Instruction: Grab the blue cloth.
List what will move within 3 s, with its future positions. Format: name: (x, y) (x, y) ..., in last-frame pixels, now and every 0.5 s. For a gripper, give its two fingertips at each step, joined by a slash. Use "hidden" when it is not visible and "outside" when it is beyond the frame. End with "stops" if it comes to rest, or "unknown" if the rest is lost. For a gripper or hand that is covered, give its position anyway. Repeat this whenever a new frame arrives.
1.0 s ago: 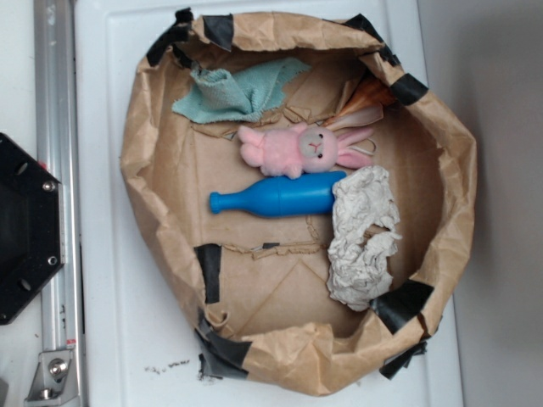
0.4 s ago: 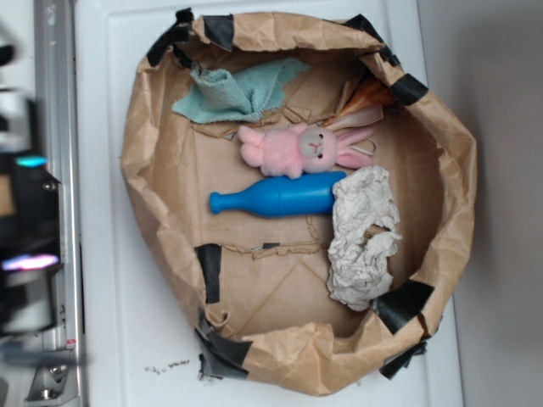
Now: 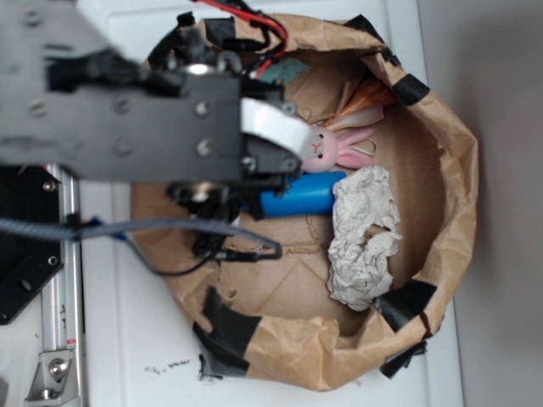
robot's right gripper: (217, 72)/(219, 167) (208, 57)/(202, 140) (215, 32)/(204, 110) (221, 24)/(208, 100) (227, 27)/(214, 93) (223, 46)/(216, 84) (246, 87)/(242, 114)

